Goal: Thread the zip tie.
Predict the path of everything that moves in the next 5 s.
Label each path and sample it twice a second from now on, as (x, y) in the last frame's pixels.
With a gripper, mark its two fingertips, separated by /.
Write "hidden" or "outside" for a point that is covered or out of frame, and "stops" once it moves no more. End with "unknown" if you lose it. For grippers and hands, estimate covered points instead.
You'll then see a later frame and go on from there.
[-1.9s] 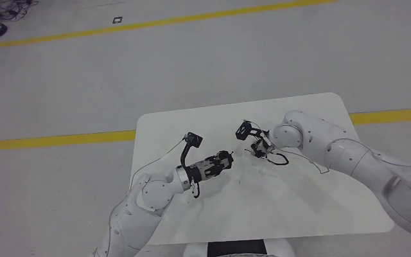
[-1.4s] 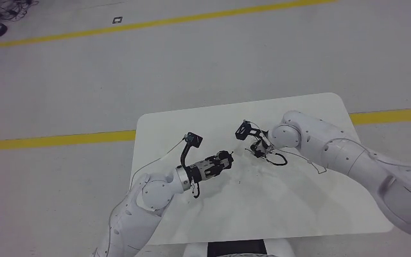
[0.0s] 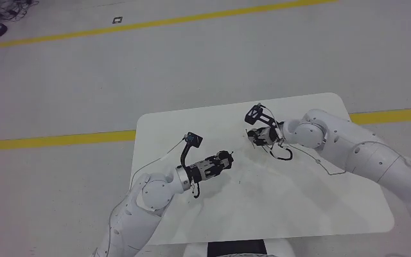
black zip tie: (250, 139) (250, 139) (248, 135) (246, 129) (245, 129) (245, 130) (243, 132) (240, 135) (237, 136) (236, 138) (234, 139)
robot's left gripper: (231, 158)/(231, 158) (231, 158)/(231, 158) (231, 158)/(231, 158) (230, 158)/(230, 158) (224, 153)/(224, 152) (227, 154)/(227, 154) (226, 152)/(226, 151) (229, 152)/(229, 152) stops
robot's right gripper: (246, 139)/(246, 139) (245, 139)/(245, 138) (245, 138)/(246, 138) (242, 127)/(242, 127) (242, 129)/(242, 129) (241, 129)/(241, 128) (242, 129)/(242, 128) (234, 136)/(235, 136) (233, 136)/(233, 135) stops

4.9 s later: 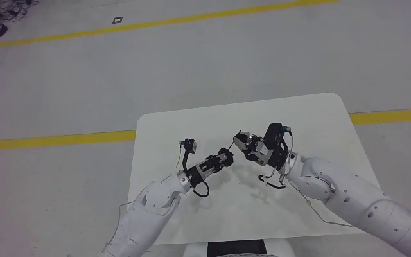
robot's right gripper: (231, 138)/(232, 137) (231, 137)/(232, 137) (232, 137)/(232, 137) (230, 139)/(231, 138) (229, 139)/(230, 139) (228, 141)/(229, 141) (229, 141)/(230, 140) (232, 138)/(232, 137) (230, 142)/(231, 142) (231, 140)/(231, 140) (229, 146)/(240, 130)

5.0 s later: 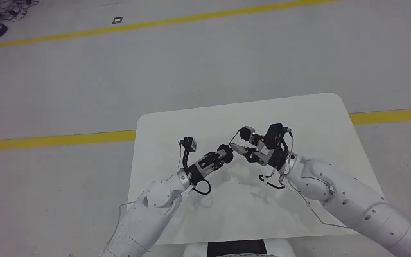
black zip tie: (232, 139) (230, 136) (229, 134) (228, 131) stops
robot's right gripper: (229, 146)/(240, 130) (240, 145)/(257, 124) (238, 153)/(262, 123) (235, 159)/(258, 126) (230, 162)/(254, 127) (227, 160)/(249, 128) (227, 149)/(236, 134) (227, 145)/(231, 138) (226, 146)/(230, 138) (227, 142)/(230, 138) (226, 142)/(230, 136)

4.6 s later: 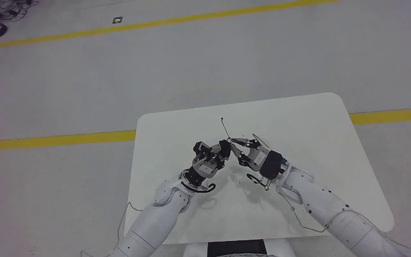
black zip tie: (226, 130) (227, 130) (226, 130) (226, 131) (225, 132) (224, 132) (226, 132) (228, 131) (229, 134) (229, 140) (231, 143)

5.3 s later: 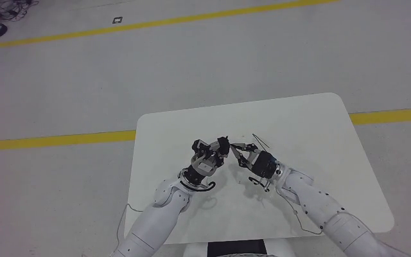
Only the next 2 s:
black zip tie: (232, 145) (233, 142) (233, 139) (230, 139) (226, 139)
black zip tie: (220, 145) (218, 144) (214, 143) (209, 144) (203, 145)
robot's left gripper: (225, 138)/(225, 138) (222, 137)/(222, 137) (217, 139)/(216, 139) (217, 139)/(217, 139) (197, 140)/(196, 139)
robot's right gripper: (228, 144)/(228, 144) (232, 142)/(233, 141) (241, 145)/(266, 123) (245, 143)/(272, 121) (270, 131)/(292, 117)

